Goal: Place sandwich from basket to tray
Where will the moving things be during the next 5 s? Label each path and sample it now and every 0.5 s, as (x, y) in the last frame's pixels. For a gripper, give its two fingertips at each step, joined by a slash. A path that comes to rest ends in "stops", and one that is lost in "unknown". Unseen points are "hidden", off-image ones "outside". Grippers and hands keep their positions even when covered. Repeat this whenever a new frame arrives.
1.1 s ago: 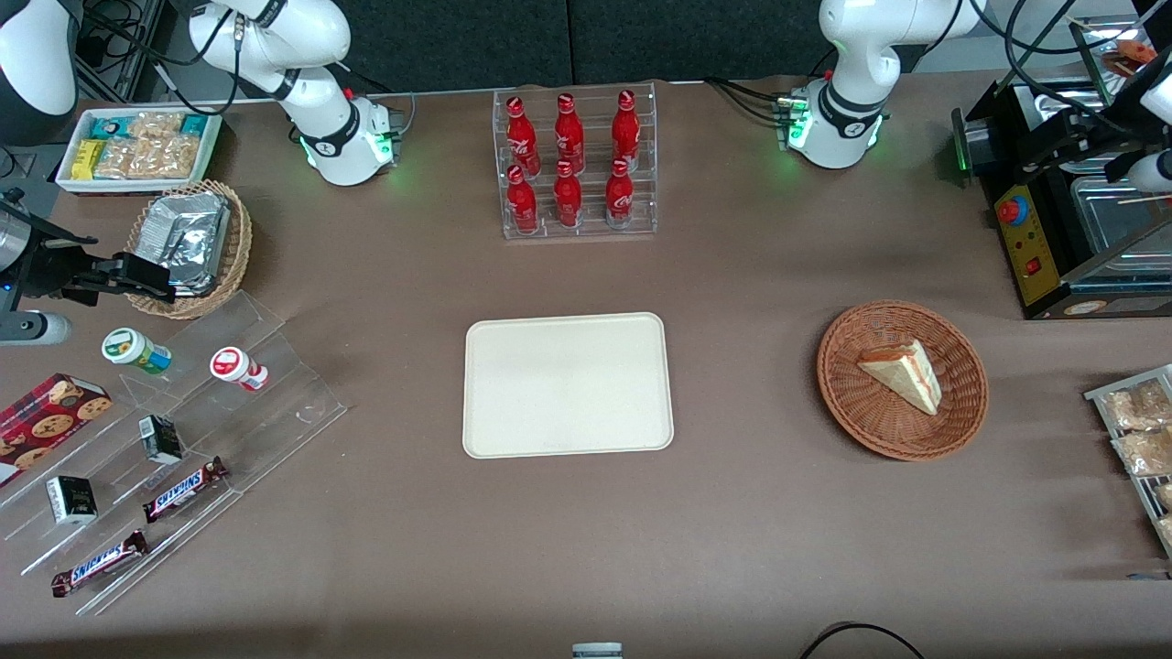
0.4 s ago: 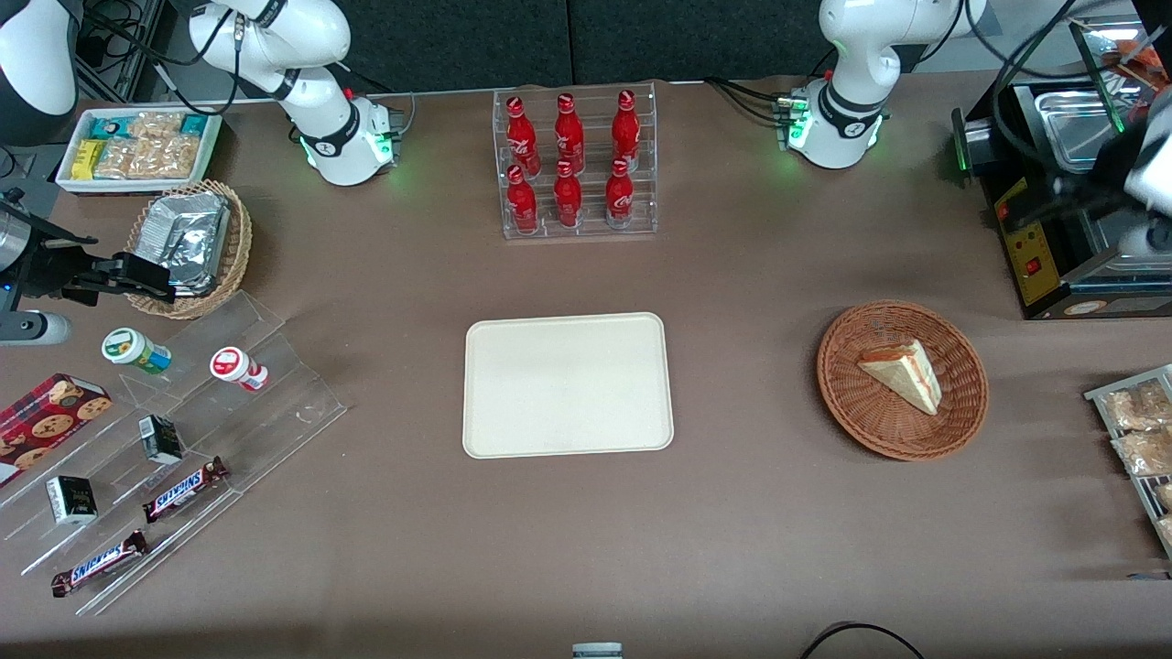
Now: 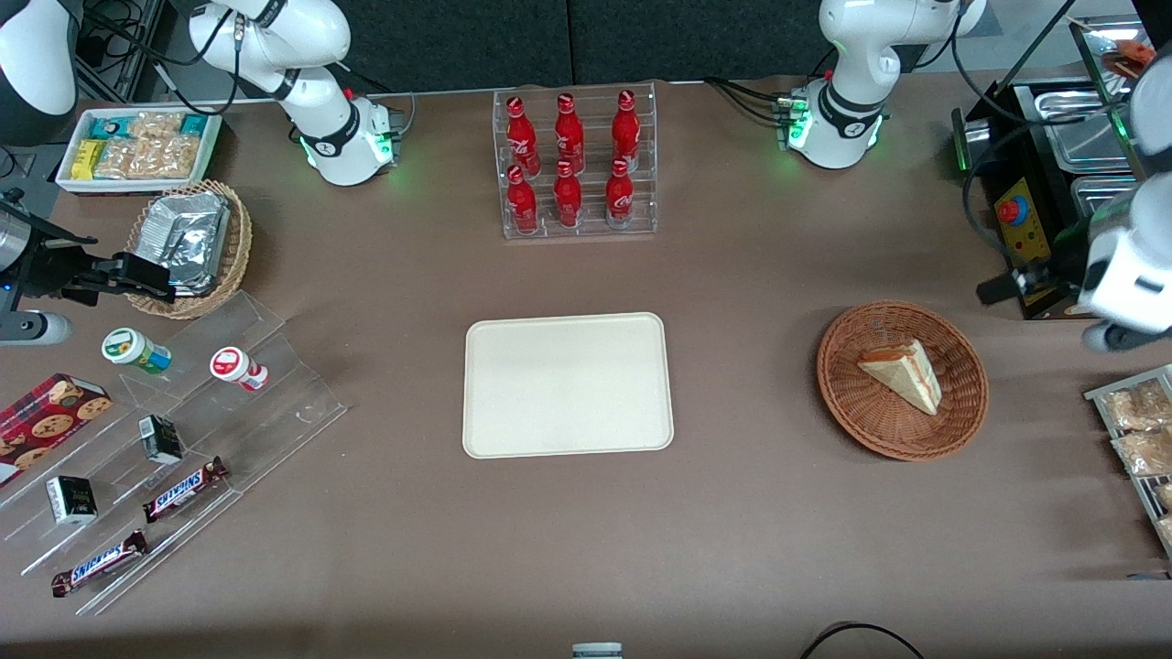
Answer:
triangular sandwich: (905, 375) (905, 375) (905, 375) (905, 375) (905, 375) (905, 375) (904, 374) (903, 370) (881, 357) (782, 353) (697, 359)
gripper: (984, 296)/(1051, 272) (941, 371)/(984, 333) (917, 386)/(944, 345) (916, 382)/(938, 342) (906, 378)/(927, 339) (903, 377)/(923, 340) (901, 373)/(911, 354) (900, 366)/(907, 354) (890, 349)/(901, 335) (765, 324)/(780, 315) (666, 331)/(682, 326)

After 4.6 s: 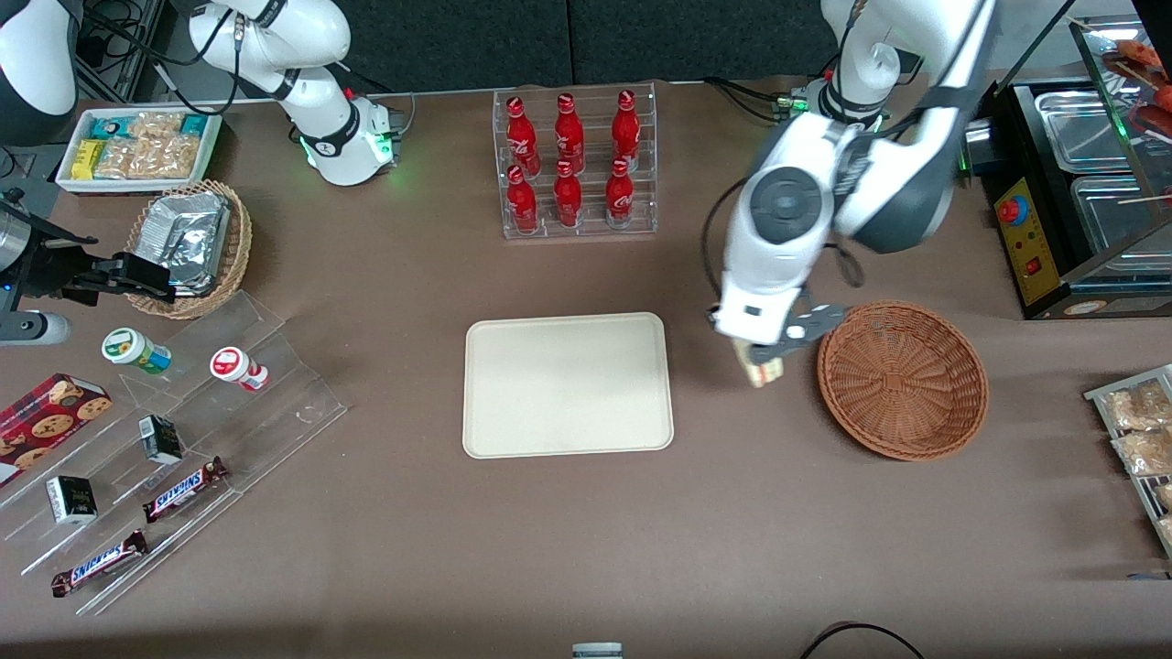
triangular sandwich: (758, 353) (681, 360) (625, 366) (605, 369) stops
gripper: (742, 323)/(758, 315) (651, 335)/(666, 331) (616, 344)/(631, 342) (599, 351)/(613, 349) (593, 353)/(608, 351) (577, 356)/(620, 350) (607, 342)/(661, 328) (714, 292)/(779, 271) (853, 223)/(928, 203) (984, 213)/(1063, 202) (1033, 215)/(1113, 205)

